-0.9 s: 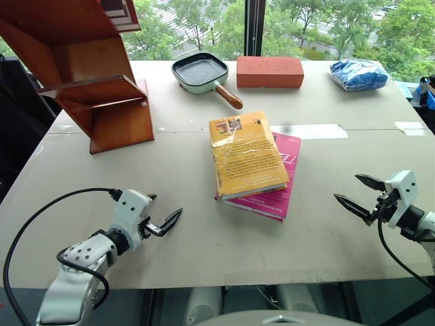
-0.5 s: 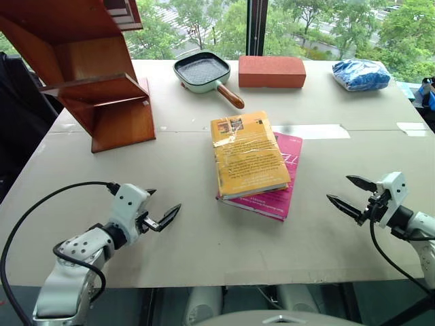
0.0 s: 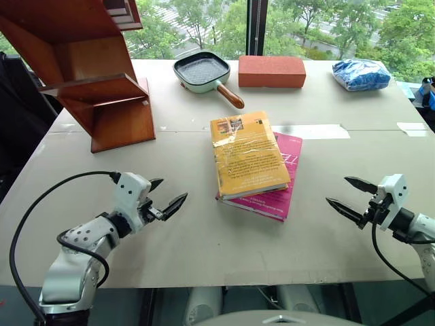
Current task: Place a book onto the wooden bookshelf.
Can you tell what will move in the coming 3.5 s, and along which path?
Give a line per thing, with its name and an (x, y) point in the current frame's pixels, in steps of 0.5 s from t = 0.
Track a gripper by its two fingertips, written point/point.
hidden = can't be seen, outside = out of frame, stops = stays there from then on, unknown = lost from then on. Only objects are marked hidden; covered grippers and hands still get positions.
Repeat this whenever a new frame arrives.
yellow book: (248, 155) (249, 155) (253, 155) (223, 96) (163, 37) (116, 43) (103, 56) (99, 65)
left gripper: (188, 193)/(164, 179) (225, 173)/(210, 173) (234, 164)/(225, 170) (206, 115)/(199, 122) (158, 54)/(151, 47) (121, 49)/(116, 35) (110, 63)/(105, 48) (105, 72)/(99, 56)
right gripper: (326, 198)/(344, 178) (324, 189)/(340, 160) (327, 187)/(343, 157) (320, 161)/(336, 131) (294, 119)/(305, 92) (274, 103)/(287, 79) (271, 104)/(289, 79) (269, 104)/(290, 78)

